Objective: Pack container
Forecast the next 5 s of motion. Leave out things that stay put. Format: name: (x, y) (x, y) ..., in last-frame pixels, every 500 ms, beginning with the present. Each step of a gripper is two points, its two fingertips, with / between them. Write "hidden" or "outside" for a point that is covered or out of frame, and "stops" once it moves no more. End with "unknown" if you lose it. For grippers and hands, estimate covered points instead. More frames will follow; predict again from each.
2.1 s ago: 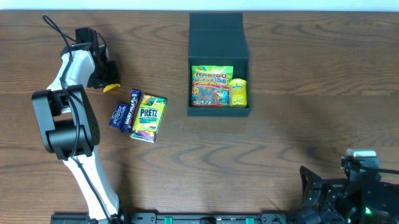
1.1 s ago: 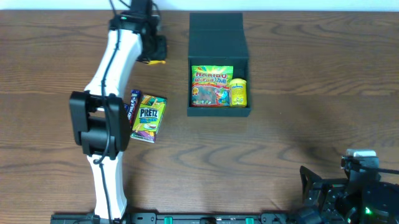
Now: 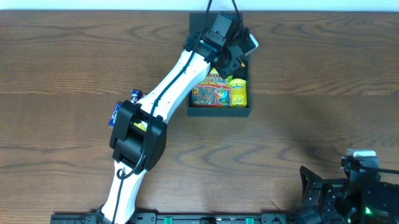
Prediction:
small yellow snack packet: (238, 66) (240, 68) (241, 70) (238, 72) stops
left gripper: (232, 63)/(241, 70) (233, 66)/(243, 72) (234, 68)/(244, 73) (229, 68)/(244, 75) (229, 65)/(243, 73) (223, 61)/(237, 69) (190, 60)/(205, 64) (140, 73)/(158, 73) (131, 94)/(151, 95) (134, 102)/(156, 104) (137, 111)/(162, 114)

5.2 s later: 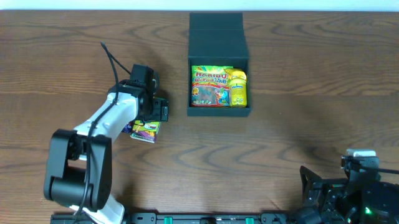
green Pretz box: (149, 118) (151, 118) (153, 109) (171, 96) (200, 86) (211, 83) stops
left gripper: (138, 114)/(164, 118) (140, 115)/(164, 119) (143, 106)/(165, 110) (161, 93)/(182, 97) (189, 82)/(211, 87) (200, 79)/(222, 83) (200, 79)/(223, 81) (201, 77)/(223, 80) (205, 80)/(221, 83) (209, 83)/(219, 85) (218, 82)/(226, 84)

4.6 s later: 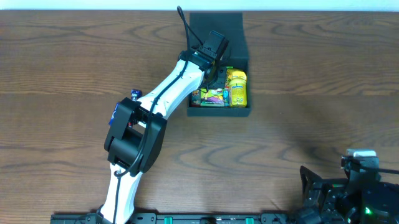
green Pretz box: (213, 85) (212, 85) (210, 85) (206, 85) (202, 85) stops
left gripper: (210, 83)/(219, 86) (220, 83)/(228, 86) (226, 90)/(233, 93) (221, 91)/(229, 94) (216, 88)/(224, 90) (213, 76)/(221, 78) (178, 72)/(186, 73) (149, 80)/(159, 81) (139, 91)/(152, 93) (129, 102)/(145, 104) (128, 106)/(142, 108)

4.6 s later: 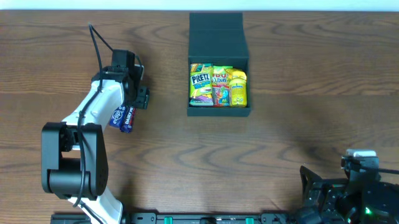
Dairy Milk chocolate bar: (131, 111) (132, 111) (133, 110) (151, 104) (192, 94) (225, 86) stops
left gripper: (127, 105)/(143, 106) (128, 106)/(142, 108) (130, 104)/(141, 106) (148, 96)/(157, 97) (188, 86)/(197, 87) (220, 78)/(230, 79) (217, 76)/(232, 78) (175, 75)/(190, 77) (126, 89)/(142, 90) (114, 106)/(132, 108) (112, 113)/(131, 116)

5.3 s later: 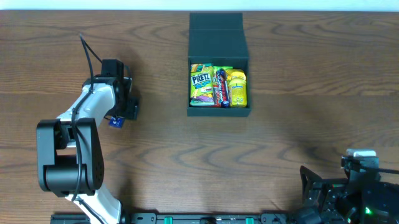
blue Eclipse gum pack: (119, 115) (120, 116) (133, 88) hidden (218, 74) (219, 81) stops
left gripper: (112, 114)/(132, 117) (113, 115)/(127, 116) (127, 87)/(140, 88) (185, 61)/(198, 64) (211, 74)/(223, 76) (211, 77)/(228, 80) (193, 61)/(208, 64) (155, 44)/(165, 46) (148, 39)/(155, 40) (150, 36)/(155, 36) (151, 34)/(155, 33)
right gripper: (301, 168)/(304, 167) (301, 168)/(304, 167) (301, 168)/(304, 167) (301, 168)/(304, 167) (301, 168)/(304, 167) (301, 168)/(304, 167) (301, 168)/(304, 167) (301, 168)/(304, 167) (298, 154)/(301, 152) (294, 136)/(297, 134) (291, 117)/(294, 115)

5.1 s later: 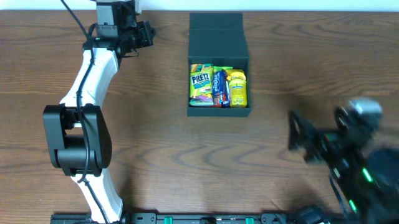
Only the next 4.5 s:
dark green box with hinged lid: (218, 65) (218, 65) (218, 65) (218, 65) (218, 65) (218, 64) (218, 62) (217, 79) (216, 88) (216, 88)
left gripper: (152, 33)/(155, 32) (173, 30)/(176, 30) (176, 33)/(180, 32) (180, 43)/(183, 42) (185, 48)/(188, 46) (189, 39)/(191, 37) (192, 26)/(195, 24) (197, 19)/(198, 17) (198, 12)/(199, 10) (182, 21)/(183, 18)
right gripper: (290, 114)/(293, 111) (271, 72)/(272, 68) (265, 58)/(266, 55) (255, 52)/(257, 49) (249, 51)/(250, 48) (248, 46)/(248, 44) (248, 40)/(249, 37) (243, 44)/(243, 42) (250, 38)/(251, 35) (269, 32)/(270, 29)

